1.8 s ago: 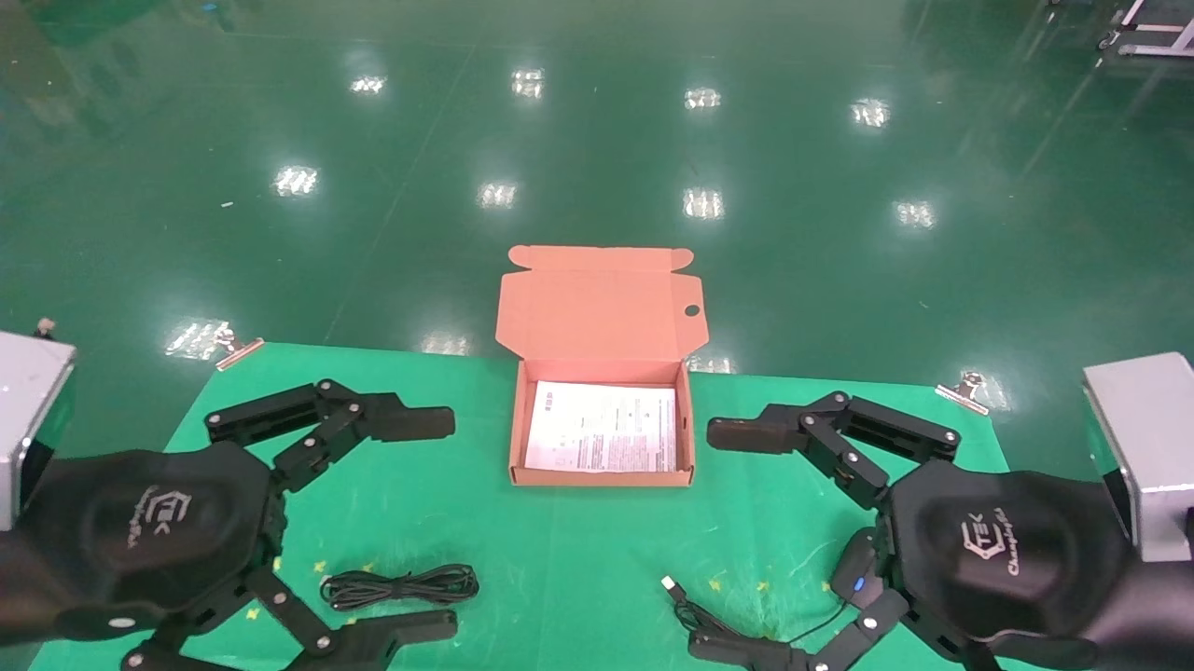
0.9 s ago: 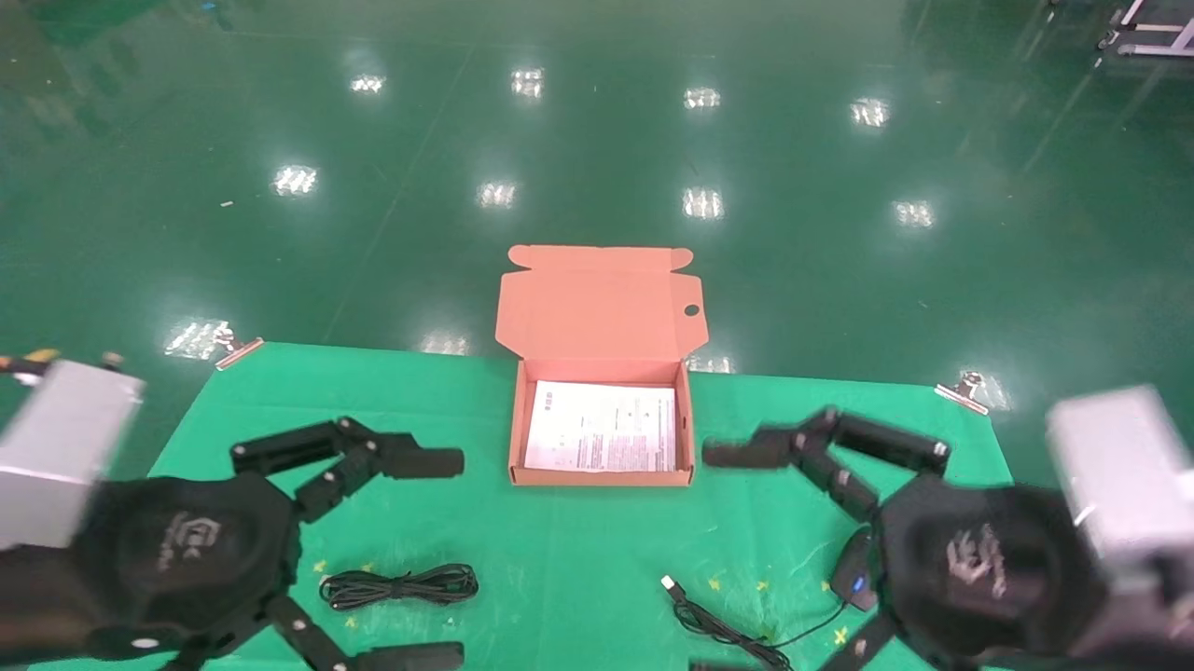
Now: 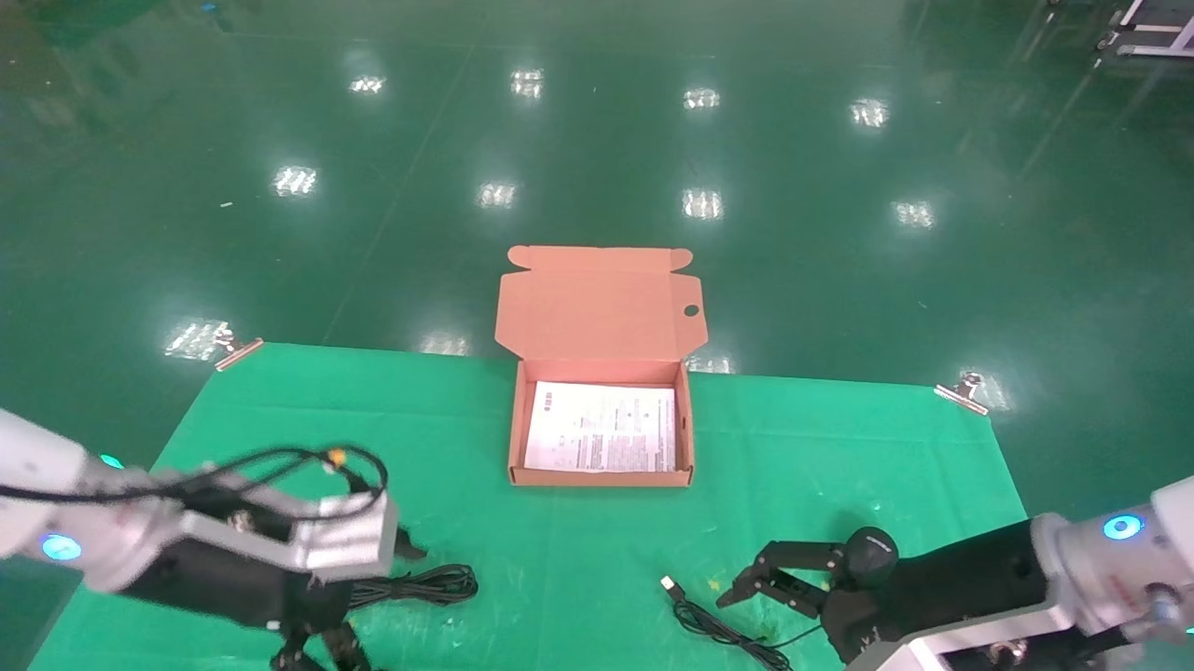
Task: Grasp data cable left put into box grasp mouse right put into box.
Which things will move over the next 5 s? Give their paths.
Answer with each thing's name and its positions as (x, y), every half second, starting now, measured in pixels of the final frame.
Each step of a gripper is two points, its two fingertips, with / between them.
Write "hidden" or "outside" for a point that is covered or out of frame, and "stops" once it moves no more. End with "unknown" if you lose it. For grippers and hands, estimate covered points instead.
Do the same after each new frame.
black coiled data cable: (399, 585) (399, 585) (399, 585) (399, 585) (399, 585) (400, 586) (400, 587) (401, 587) (413, 431) (424, 275) (420, 203)
black wired mouse: (862, 567) (862, 567) (862, 567) (862, 567) (862, 567) (863, 564) (864, 562) (866, 559) (768, 426) (671, 292) (618, 226)
robot's left gripper: outside/(426, 578) (396, 669)/(405, 583) (395, 648)/(396, 572) (394, 638)/(391, 567) (396, 639)/(390, 570) (398, 633)/(394, 577) (400, 620)/(398, 592) (389, 591)/(388, 581) (371, 424)/(369, 416) (404, 278)/(402, 269) (395, 235)/(393, 226)
robot's right gripper: outside/(744, 614) outside/(768, 607) outside/(762, 595) outside/(741, 609) outside/(738, 611) outside/(737, 620) (744, 666)/(738, 636) (761, 601)/(760, 592) (789, 337)/(791, 330) (665, 126)/(667, 118) (609, 97)/(611, 88)

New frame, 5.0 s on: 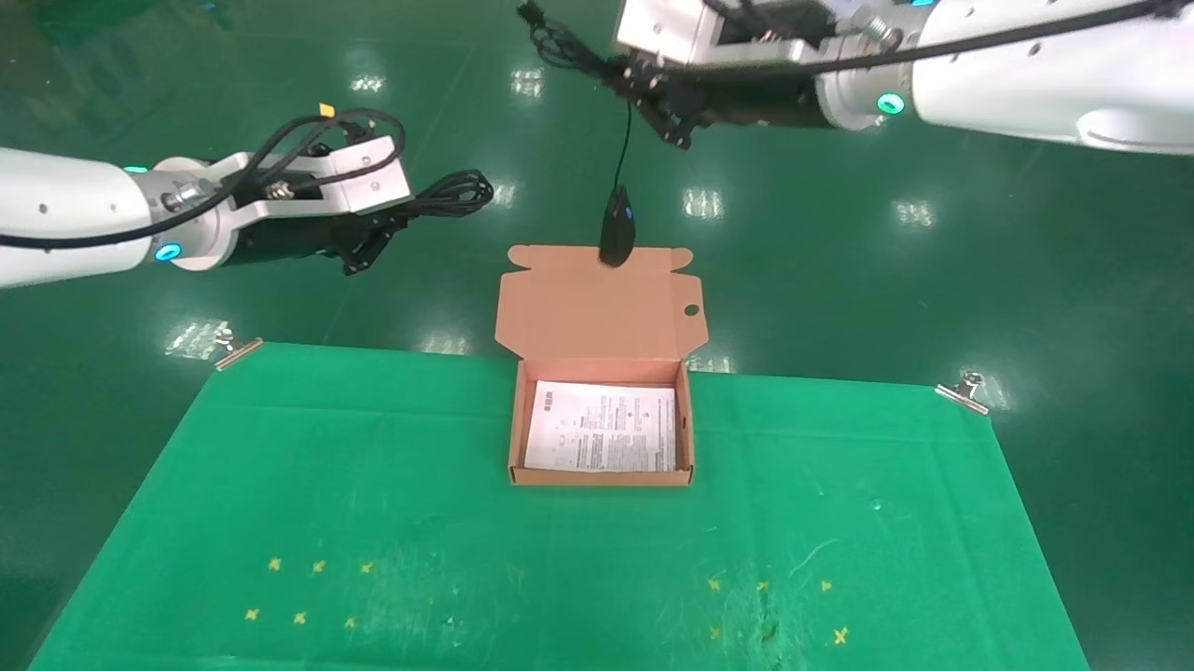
black coiled data cable: (420, 203) (366, 272) (362, 276) (380, 288) (398, 301) (469, 332) (576, 376) (608, 392) (628, 410) (619, 432) (619, 432)
black wired mouse: (618, 226) (619, 322) (554, 388) (567, 410) (580, 433) (582, 444) (576, 447) stops
robot's left gripper: (395, 235)/(393, 226) (349, 284)/(347, 276) (337, 296)/(335, 287) (337, 296)/(334, 288) (357, 309)/(355, 301) (456, 351)/(455, 343) (556, 385)/(556, 377) (604, 402)/(605, 395) (605, 404)/(606, 392) (560, 302)/(558, 268) (550, 319)/(533, 259)
robot's right gripper: (609, 97)/(611, 88) (587, 208)/(588, 200) (544, 305)/(545, 298) (580, 364)/(583, 358) (591, 376)/(594, 369) (653, 359)/(663, 337) (736, 347)/(759, 300) (772, 348)/(805, 286) (773, 348)/(807, 285) (779, 291)/(811, 219) (754, 336)/(784, 263)

